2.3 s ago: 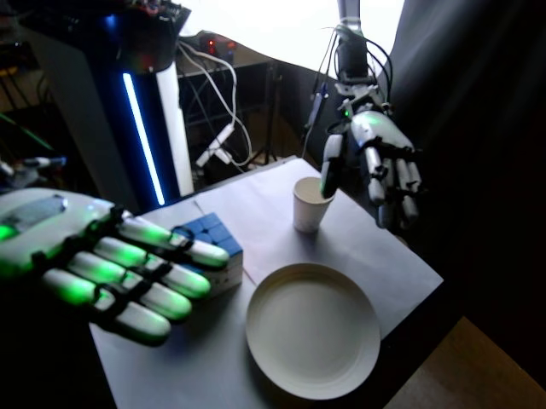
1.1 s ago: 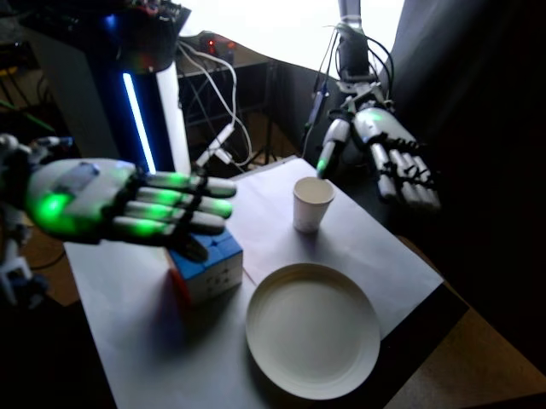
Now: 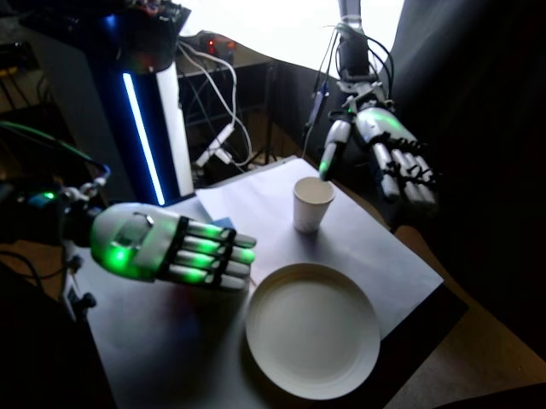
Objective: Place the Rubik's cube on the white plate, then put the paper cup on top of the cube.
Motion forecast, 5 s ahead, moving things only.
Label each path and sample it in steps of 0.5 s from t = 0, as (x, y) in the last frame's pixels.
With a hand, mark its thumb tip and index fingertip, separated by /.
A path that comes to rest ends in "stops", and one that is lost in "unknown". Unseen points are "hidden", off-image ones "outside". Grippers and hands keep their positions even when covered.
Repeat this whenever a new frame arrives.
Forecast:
Rubik's cube: (205, 259) (204, 258) (204, 257) (218, 265) (252, 286) (287, 308) (305, 320) (307, 318) (302, 308) stops
left robot hand: (196, 239)/(256, 242) (198, 234)/(248, 243) (200, 229)/(241, 243) (214, 233)/(252, 253) (247, 248)/(292, 276) (281, 262)/(331, 299) (299, 270)/(361, 311) (298, 267)/(365, 308) (263, 243)/(324, 277) (202, 236)/(251, 256) (173, 244)/(216, 262)
right robot hand: (324, 180)/(393, 204) (325, 180)/(394, 204) (326, 180)/(394, 204) (327, 181)/(396, 204) (328, 182)/(399, 204) (330, 183)/(402, 204) (331, 182)/(405, 204) (331, 182)/(406, 202) (331, 180)/(404, 200) (324, 173)/(396, 193) (300, 163)/(358, 187)

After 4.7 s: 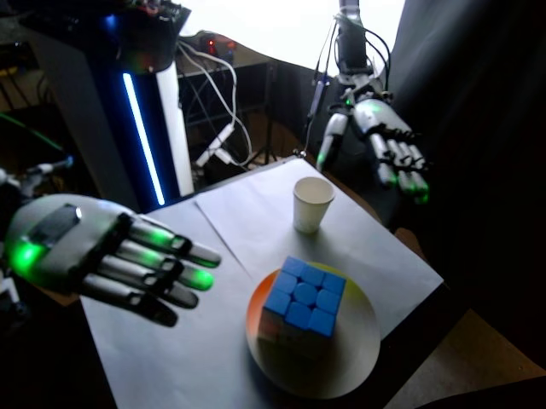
white paper cup: (312, 204) (312, 204) (312, 204) (311, 204) (312, 203) (323, 197) (329, 201) (337, 220) (343, 239) (341, 255) (329, 259)
right robot hand: (320, 170)/(391, 189) (287, 159)/(337, 185) (293, 175)/(324, 203) (305, 181)/(320, 221) (307, 177)/(319, 212) (314, 170)/(331, 202) (320, 171)/(338, 203) (328, 182)/(352, 222) (331, 191)/(366, 248) (327, 213)/(360, 274) (309, 227)/(349, 287)

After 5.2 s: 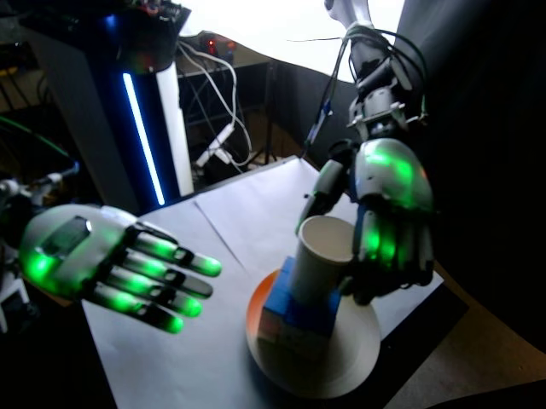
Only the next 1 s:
right robot hand: (299, 233)/(345, 291) (292, 226)/(359, 303) (297, 182)/(375, 231)

